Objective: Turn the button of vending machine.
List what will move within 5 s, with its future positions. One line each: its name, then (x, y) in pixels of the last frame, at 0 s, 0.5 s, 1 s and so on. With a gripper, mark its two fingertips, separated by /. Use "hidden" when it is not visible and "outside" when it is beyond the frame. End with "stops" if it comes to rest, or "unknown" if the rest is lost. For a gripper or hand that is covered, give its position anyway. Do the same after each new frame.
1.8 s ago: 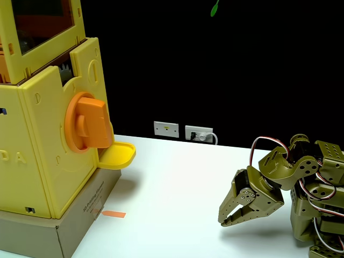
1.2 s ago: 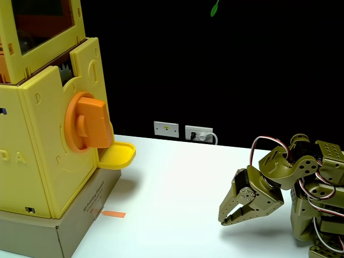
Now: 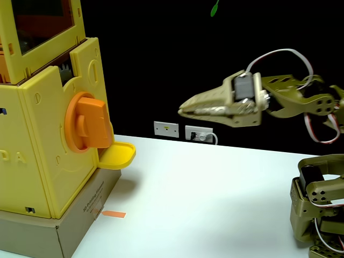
gripper: (177, 114)/(177, 114) (154, 130)/(154, 130) (141, 118)/(140, 120) (124, 128)/(119, 134) (116, 125)/(102, 134) (100, 116)/(88, 124) (98, 117)/(90, 123) (98, 115)/(95, 118) (99, 117)/(96, 118) (96, 124)/(95, 119) (94, 124)/(96, 119)

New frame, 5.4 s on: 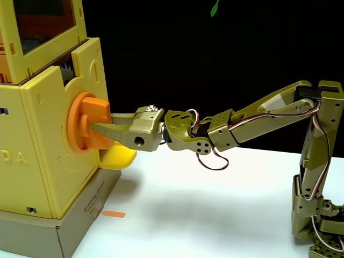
gripper: (95, 121)/(97, 119) (98, 127)/(104, 123) (147, 125)/(148, 106) (142, 121)/(123, 119) (118, 115)/(98, 126) (105, 118)/(94, 127) (100, 120)/(97, 123) (99, 121)/(97, 124) (99, 124)/(98, 122) (100, 122)/(101, 116) (106, 122)/(108, 120)

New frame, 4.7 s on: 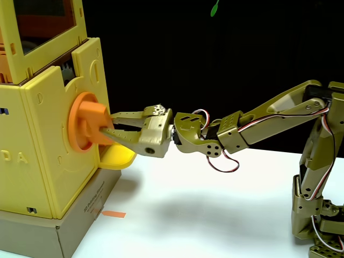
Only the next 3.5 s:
clear toy capsule: hidden (122, 147) (107, 142) (103, 141) (101, 142) stops
gripper: (102, 123)/(104, 119) (107, 122)/(110, 120) (112, 120)/(121, 112) (159, 114)/(164, 97) (175, 137)/(175, 136) (183, 154)/(183, 154) (207, 198)/(207, 198) (224, 218)/(224, 218)

